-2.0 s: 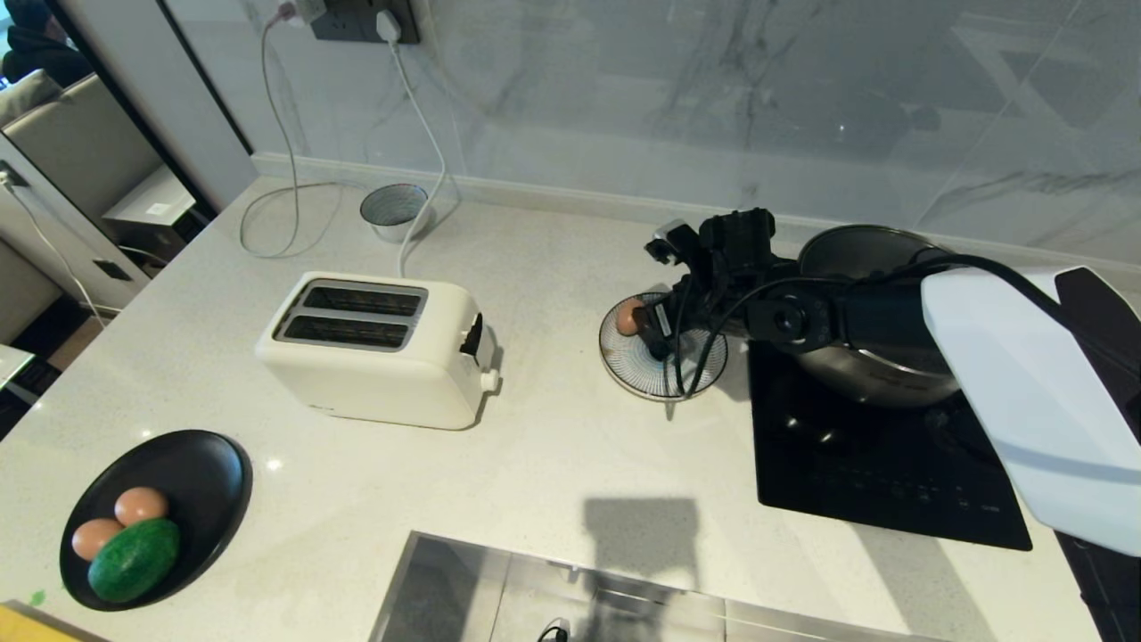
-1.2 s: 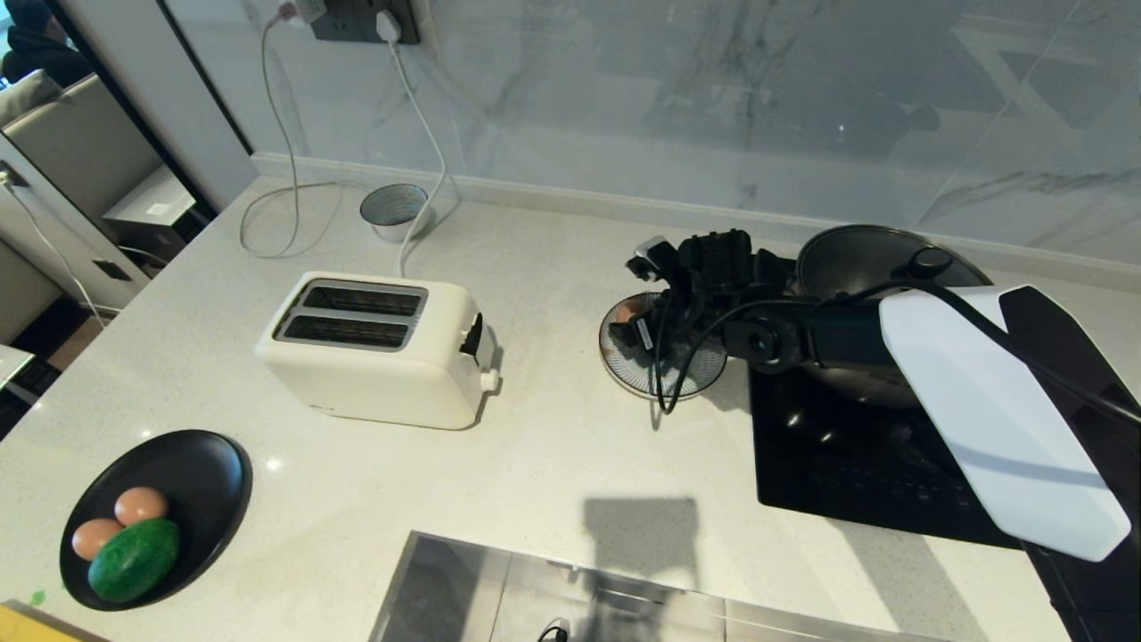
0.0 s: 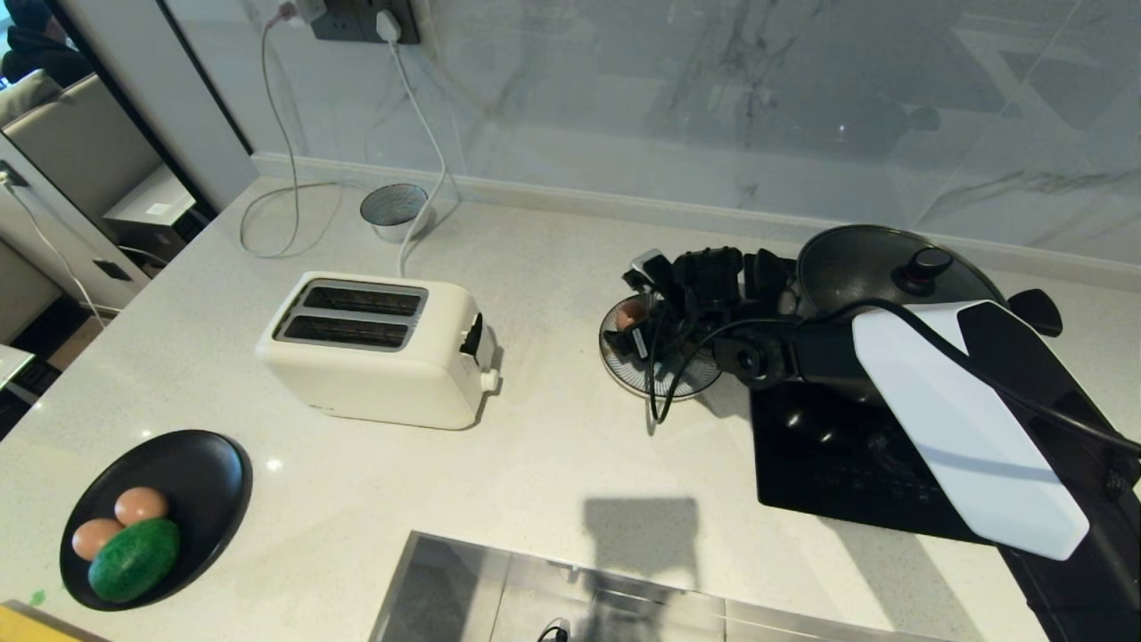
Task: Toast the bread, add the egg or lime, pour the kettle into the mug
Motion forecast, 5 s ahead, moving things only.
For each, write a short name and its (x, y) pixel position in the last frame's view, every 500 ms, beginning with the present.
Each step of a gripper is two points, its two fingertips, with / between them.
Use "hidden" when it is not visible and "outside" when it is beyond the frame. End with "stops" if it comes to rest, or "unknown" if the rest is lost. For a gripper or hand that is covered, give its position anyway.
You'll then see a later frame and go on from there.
brown egg: (633, 317) (633, 316) (638, 313) (645, 310) (657, 315) stops
robot's right gripper: (608, 330)/(663, 299) (612, 329)/(667, 299) (623, 327)/(679, 297) (632, 316)/(690, 287) (634, 309)/(692, 280) (632, 311)/(693, 289) (627, 316)/(689, 298) (615, 320)/(675, 300) (615, 325)/(674, 302) (625, 321)/(684, 299) (626, 322)/(684, 300)

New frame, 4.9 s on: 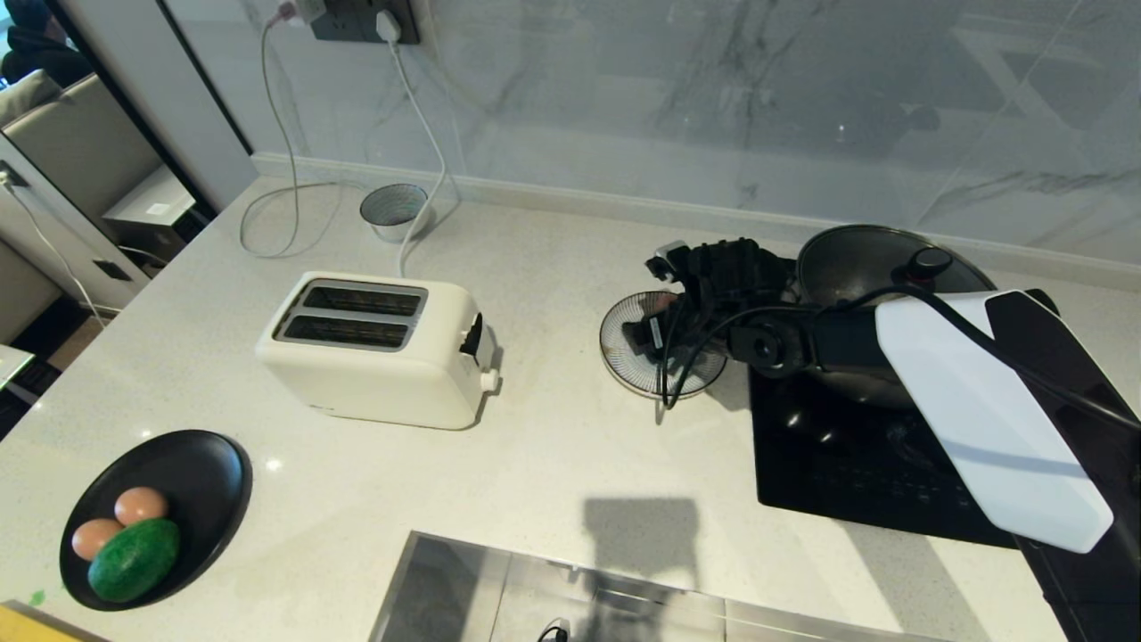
brown egg: (660, 312) (661, 310) (667, 296) (674, 281) (687, 259) (749, 197) (854, 203) (891, 218) (901, 216) (904, 219) (891, 245)
robot's right gripper: (626, 321)/(684, 299) (628, 324)/(681, 304) (642, 320)/(666, 311) (645, 310)/(669, 301) (670, 264)/(697, 256) (730, 203)/(766, 196) (823, 216)/(867, 210) (858, 231)/(903, 227) (868, 229)/(914, 226) (868, 232)/(914, 231) (856, 261)/(901, 258)

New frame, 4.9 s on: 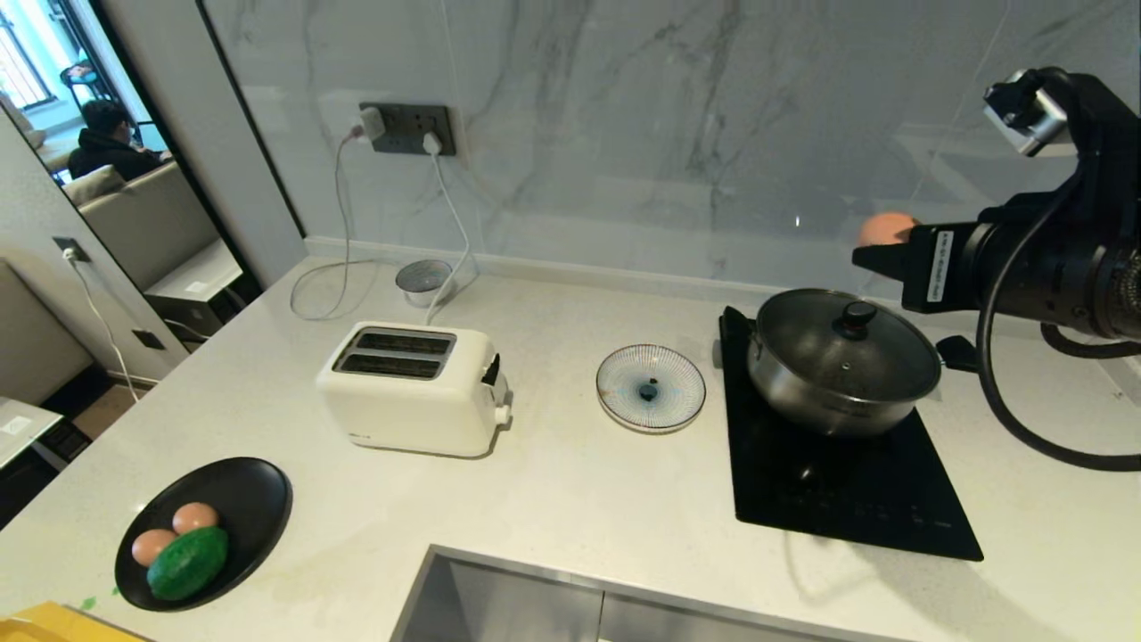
brown egg: (891, 237) (890, 266) (903, 276) (918, 285) (932, 294) (935, 292) (938, 290) (938, 291) (938, 294) (897, 301) (850, 308)
robot's right gripper: (857, 250)/(902, 247) (857, 278)/(901, 276) (871, 303)/(916, 300) (888, 302)/(934, 298) (888, 305)/(934, 301) (888, 309)/(934, 302) (895, 306)/(941, 297) (895, 306)/(942, 295) (894, 310)/(940, 297) (885, 322)/(931, 307) (834, 321)/(876, 303)

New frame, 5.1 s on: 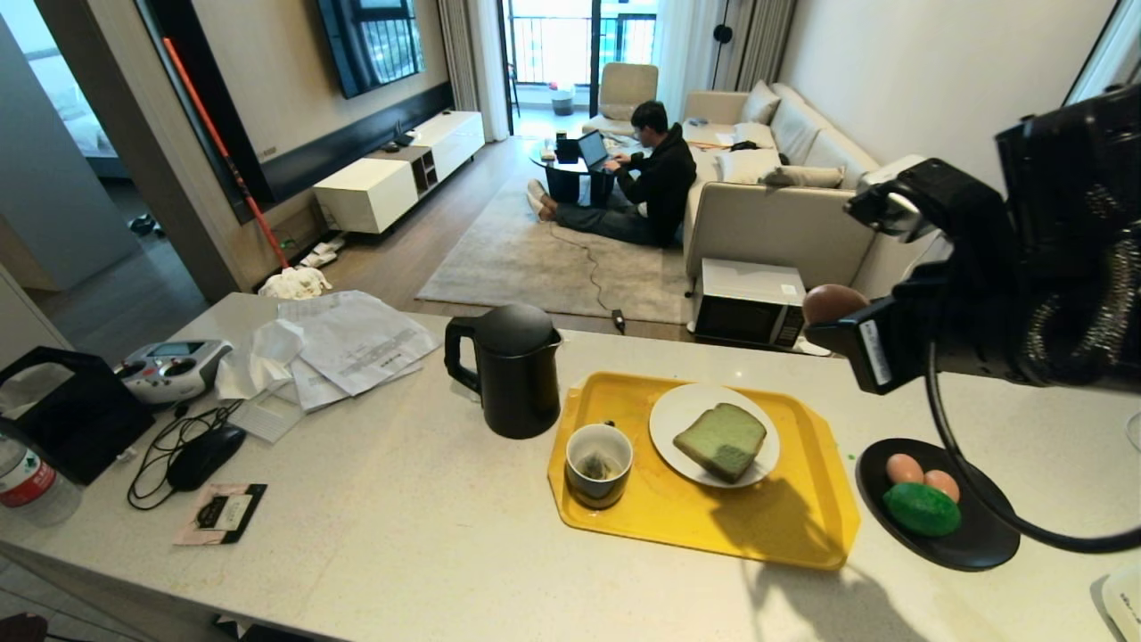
brown egg: (838, 310) (773, 323) (715, 337) (712, 357) (734, 357) (742, 362) (740, 367) (737, 374) (729, 392) (721, 418) (715, 433)
robot's right gripper: (809, 324)/(849, 305) (735, 362)/(764, 339) (709, 346)/(734, 323) (712, 355)/(734, 333) (742, 357)/(764, 335) (748, 358)/(771, 337) (747, 364)/(768, 343) (743, 368)/(764, 347) (736, 386)/(755, 364) (721, 407)/(739, 387) (716, 424)/(733, 404)

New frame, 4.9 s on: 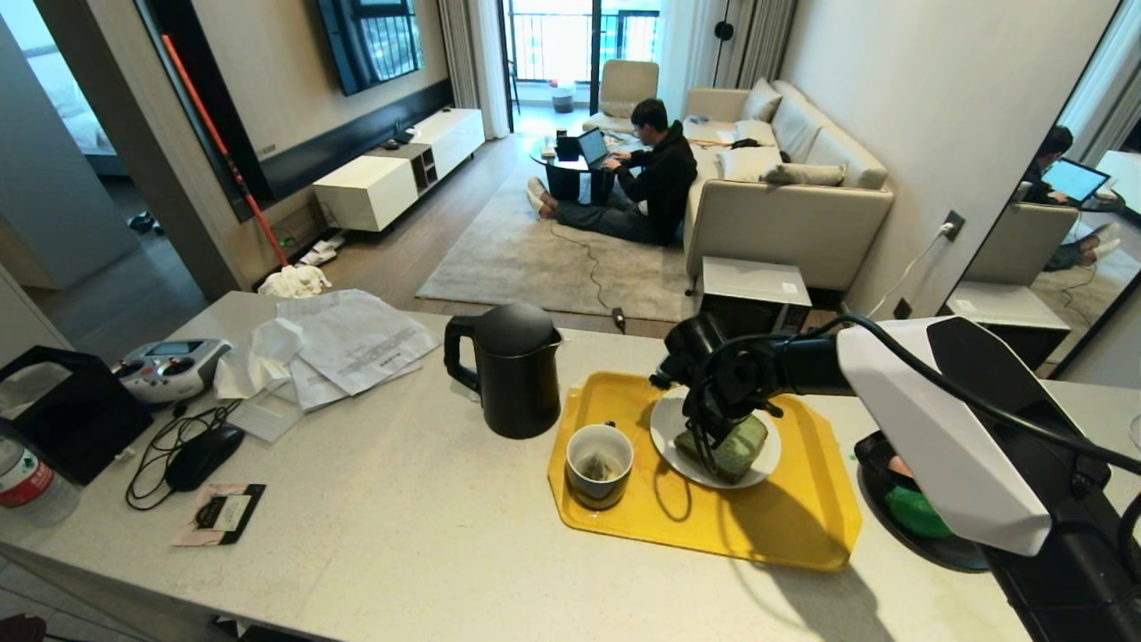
robot's right gripper: (716, 421)/(733, 401) (715, 431)/(732, 413) (716, 434)/(739, 409) (711, 438)/(747, 401) (699, 409)/(746, 370) (728, 337)/(755, 322) (814, 229)/(816, 229) (1071, 136)/(1073, 136) outside outside outside

